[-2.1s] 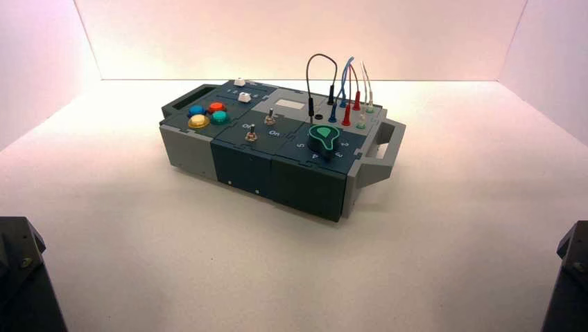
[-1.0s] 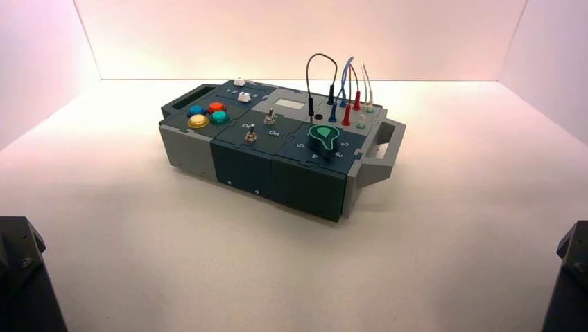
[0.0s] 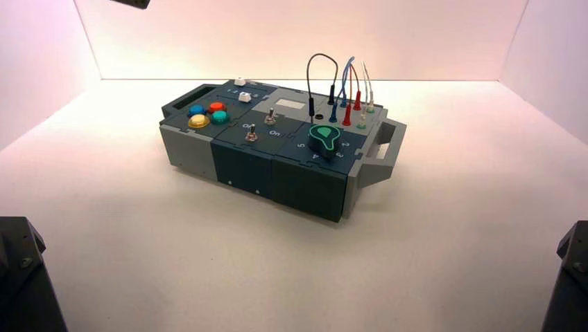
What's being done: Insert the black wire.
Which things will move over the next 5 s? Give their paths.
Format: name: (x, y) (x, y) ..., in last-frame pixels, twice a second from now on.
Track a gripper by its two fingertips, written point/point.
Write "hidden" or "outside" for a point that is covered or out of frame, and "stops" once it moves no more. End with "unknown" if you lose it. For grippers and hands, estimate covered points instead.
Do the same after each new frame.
robot's left gripper: (127, 3)/(127, 3) (127, 6)/(127, 6) (143, 17)/(144, 17) (143, 21)/(143, 21) stops
robot's right gripper: outside outside (371, 28)/(412, 16) (335, 54)/(375, 39) (312, 67)/(351, 51) (298, 91)/(336, 73) (291, 99)/(328, 80) (292, 105)/(325, 88) (294, 105)/(324, 89) (303, 104)/(315, 97) (311, 101)/(311, 101)

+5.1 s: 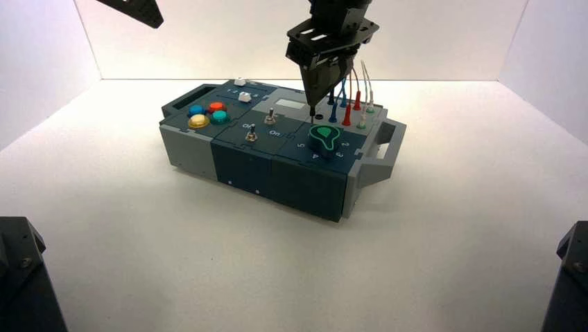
robot's right gripper: (311, 101)/(311, 101) (314, 93)/(314, 93) (315, 88)/(315, 88) (315, 87)/(315, 87) (318, 93)/(318, 93) (319, 99)/(319, 99) (319, 103)/(319, 103) (321, 108)/(321, 108) (316, 116)/(336, 101) (324, 105)/(346, 88) (332, 75)/(356, 61)

